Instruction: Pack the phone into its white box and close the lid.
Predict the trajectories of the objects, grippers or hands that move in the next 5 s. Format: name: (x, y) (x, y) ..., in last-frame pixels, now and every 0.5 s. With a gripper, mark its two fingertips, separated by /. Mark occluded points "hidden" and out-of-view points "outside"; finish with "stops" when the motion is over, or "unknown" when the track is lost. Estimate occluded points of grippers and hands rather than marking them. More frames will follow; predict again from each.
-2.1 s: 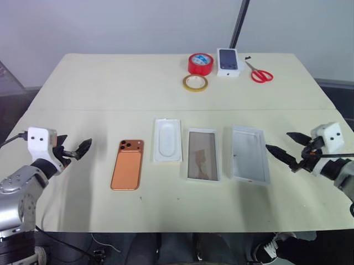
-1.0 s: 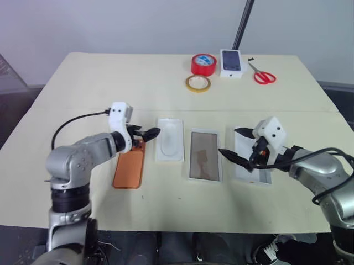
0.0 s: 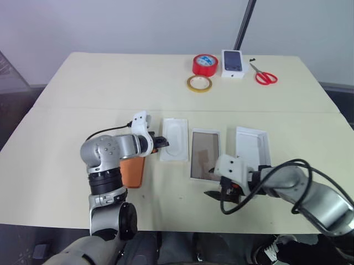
white moulded insert tray: (174, 140) (161, 126) (166, 126) (178, 134) (181, 139) (184, 142) stops
white box base with brown interior: (204, 155) (195, 153) (185, 144) stops
left gripper: (169, 144)/(167, 144) (154, 130)/(152, 130) (157, 130)/(157, 133) (161, 133)/(156, 136) (151, 134)/(138, 132) (144, 148)/(131, 140) (143, 157)/(132, 144) (128, 153)/(111, 146) (123, 152)/(106, 151) (133, 157)/(120, 158) (142, 161)/(135, 165)
right gripper: (204, 192)/(209, 171) (194, 181)/(196, 177) (196, 161)/(199, 151) (201, 147)/(204, 136) (197, 136)/(198, 132) (182, 130)/(183, 128) (178, 132)/(179, 130) (169, 137)/(170, 134) (158, 144)/(159, 141) (151, 152)/(152, 149) (144, 160)/(144, 157)

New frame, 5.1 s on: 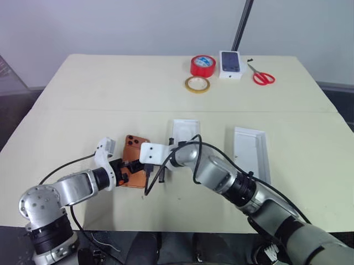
orange phone: (134, 161) (133, 159) (148, 143) (178, 128) (187, 139) (185, 141) (189, 143) (209, 154) (229, 165) (229, 168) (226, 169)
white moulded insert tray: (185, 142) (185, 142) (185, 142) (185, 142) (185, 142) (185, 142) (189, 144) (209, 155) (229, 165) (229, 169) (226, 169)
white box base with brown interior: (185, 143) (185, 143) (185, 143) (185, 143) (185, 143) (185, 143) (189, 145) (209, 155) (229, 166) (229, 169) (226, 170)
white box lid with orange phone print: (251, 155) (251, 155) (251, 155) (251, 155) (251, 155) (251, 155) (253, 156) (263, 159) (273, 162) (272, 161) (269, 158)
left gripper: (144, 162)/(138, 167) (136, 160)/(135, 163) (149, 142)/(147, 145) (179, 127)/(177, 130) (187, 134)/(184, 137) (169, 132)/(167, 135) (156, 138)/(155, 141) (184, 149)/(183, 151) (211, 159)/(211, 161) (199, 155)/(198, 157) (187, 157)/(186, 159)
right gripper: (142, 162)/(143, 158) (148, 154)/(148, 151) (173, 136)/(174, 133) (211, 127)/(212, 125) (228, 132)/(229, 130) (223, 135)/(224, 133) (217, 140)/(218, 138) (229, 153)/(230, 151) (241, 166)/(242, 163) (249, 165)/(257, 152) (251, 162)/(260, 152)

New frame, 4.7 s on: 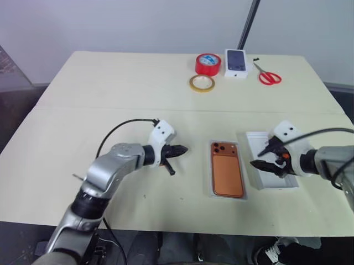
white box lid with orange phone print: (270, 160) (269, 157) (246, 123) (228, 139) (210, 156) (211, 159) (210, 158) (214, 161) (221, 164) (228, 167) (230, 168)
left gripper: (188, 149)/(186, 151) (187, 162)/(186, 165) (175, 142)/(174, 144) (188, 143)/(187, 144) (201, 143)/(200, 145) (206, 142)/(205, 144) (198, 146)/(197, 148) (197, 151)/(196, 153) (203, 154)/(202, 156) (208, 157)/(207, 158) (212, 151)/(211, 153)
right gripper: (250, 162)/(265, 143) (252, 162)/(257, 158) (236, 126)/(240, 126) (227, 134)/(230, 133) (218, 141)/(220, 140) (237, 143)/(240, 142) (238, 150)/(240, 148) (231, 157)/(233, 154) (236, 157)/(237, 154) (241, 156)/(242, 154) (244, 163)/(245, 161)

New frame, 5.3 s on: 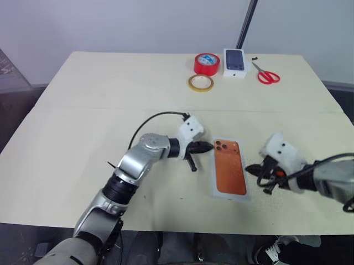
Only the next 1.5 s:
left gripper: (213, 146)/(212, 148) (187, 144)/(186, 146) (130, 130)/(129, 132) (111, 134)/(110, 136)
right gripper: (245, 169)/(246, 167) (239, 167)/(240, 165) (247, 141)/(248, 139) (244, 139)/(245, 137)

